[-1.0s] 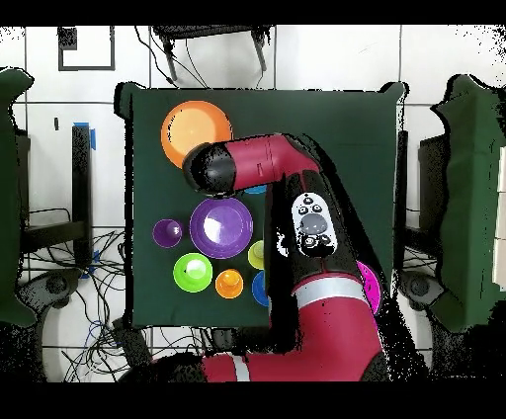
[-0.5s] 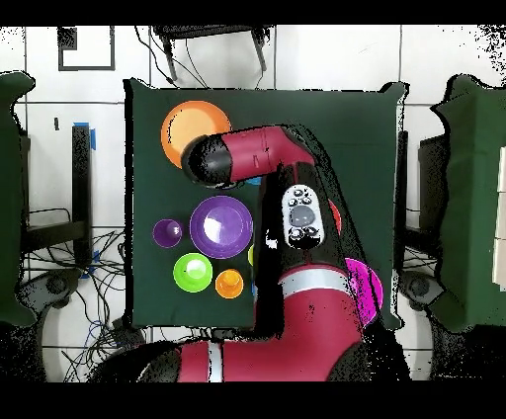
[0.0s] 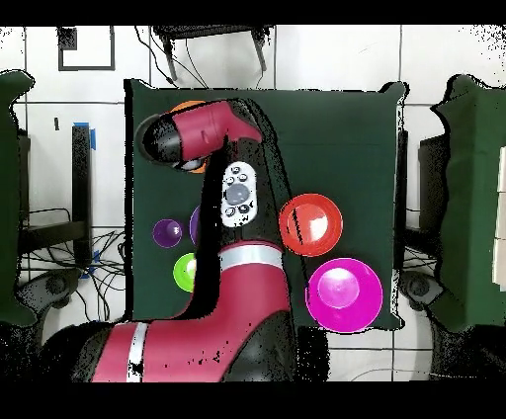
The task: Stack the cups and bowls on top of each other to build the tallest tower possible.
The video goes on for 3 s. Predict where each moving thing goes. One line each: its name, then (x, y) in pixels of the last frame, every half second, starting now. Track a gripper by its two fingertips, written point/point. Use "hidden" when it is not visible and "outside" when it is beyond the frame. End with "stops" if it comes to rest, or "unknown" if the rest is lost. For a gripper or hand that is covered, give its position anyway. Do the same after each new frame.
translucent blue bowl: hidden (205, 135) (205, 124) (202, 126) (191, 129) (185, 129) (183, 130)
gripper: (208, 138)/(208, 138) (189, 133)/(189, 133) (192, 119)/(192, 119) (186, 128)/(186, 128) (175, 128)/(175, 128) (168, 128)/(168, 128) (160, 126)/(174, 129)

